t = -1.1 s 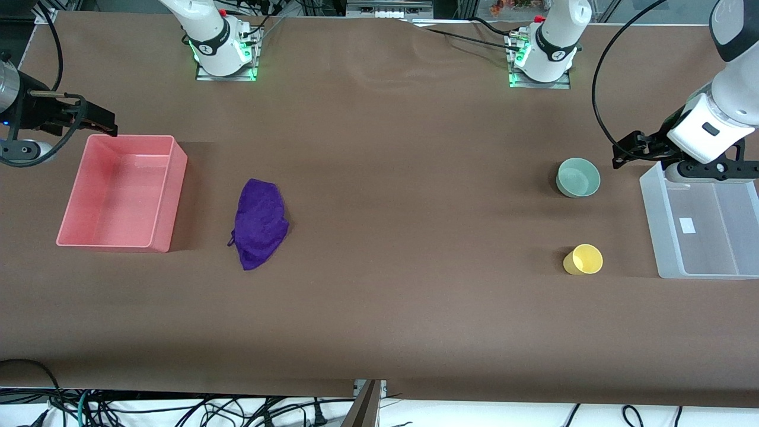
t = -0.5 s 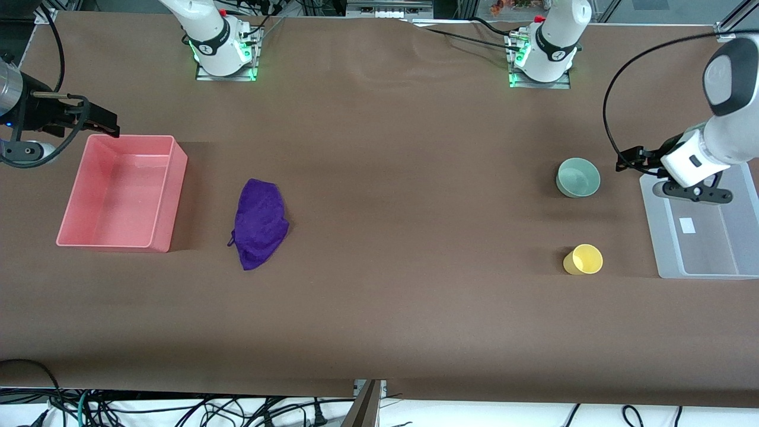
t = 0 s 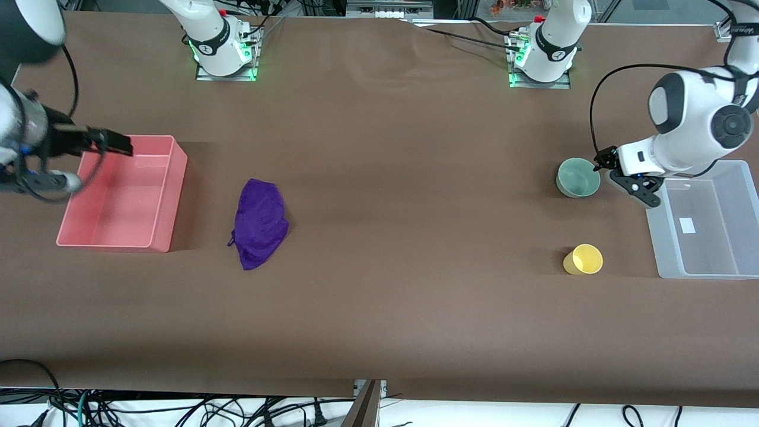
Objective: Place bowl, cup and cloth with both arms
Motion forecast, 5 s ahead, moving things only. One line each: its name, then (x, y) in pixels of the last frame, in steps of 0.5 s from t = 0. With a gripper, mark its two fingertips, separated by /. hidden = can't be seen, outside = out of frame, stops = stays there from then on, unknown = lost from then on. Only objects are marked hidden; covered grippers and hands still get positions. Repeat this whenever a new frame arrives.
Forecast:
purple cloth: (260, 223) (260, 223) (260, 223) (258, 224) (255, 224) (252, 225) (205, 208) (108, 182) (118, 182) (130, 184) (139, 186)
green bowl: (578, 178) (578, 178) (578, 178) (604, 186) (649, 200) (694, 214) (693, 222) (693, 222) (693, 222) hidden hidden
robot's left gripper: (597, 169)/(625, 188) (585, 178)/(603, 198) (586, 189)/(589, 191) (628, 189)/(628, 189) (709, 184)/(710, 185) (718, 230)/(719, 230) (710, 235)/(716, 243) (719, 223)/(745, 253) (628, 230)/(657, 246) (588, 246)/(612, 249) (585, 261)/(591, 261)
robot's right gripper: (80, 150)/(128, 150) (172, 202)/(209, 199) (228, 223)/(260, 220) (247, 227)/(273, 224) (256, 228)/(260, 228) (249, 227)/(252, 227) (199, 207)/(201, 206) (98, 181)/(101, 180) (108, 183)/(111, 182) (125, 183)/(129, 182) (81, 185)/(110, 175)

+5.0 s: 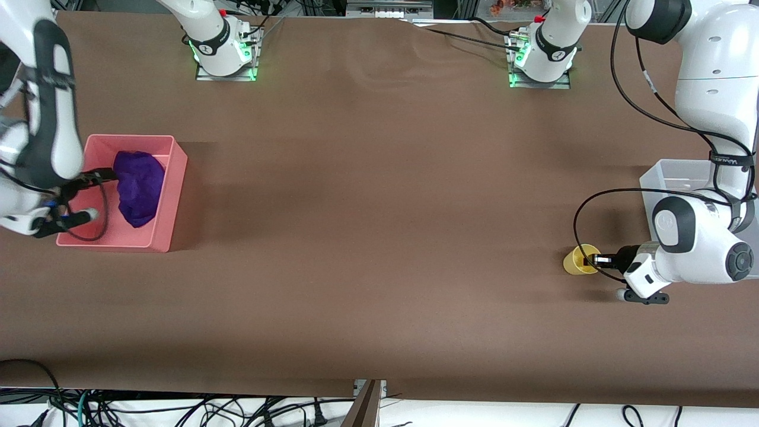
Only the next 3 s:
yellow cup: (584, 260) (624, 240) (715, 217) (709, 223) (700, 224) stops
robot's left gripper: (584, 261)/(592, 261) (628, 241)/(629, 241) (726, 225)/(728, 226) (723, 233)/(725, 234) (718, 220)/(735, 234) (716, 213)/(755, 238) (652, 195)/(697, 209)
robot's right gripper: (88, 185)/(113, 176) (91, 169)/(137, 160) (55, 135)/(108, 128) (51, 139)/(103, 128) (53, 141)/(105, 130) (68, 142)/(119, 129) (72, 143)/(123, 129)

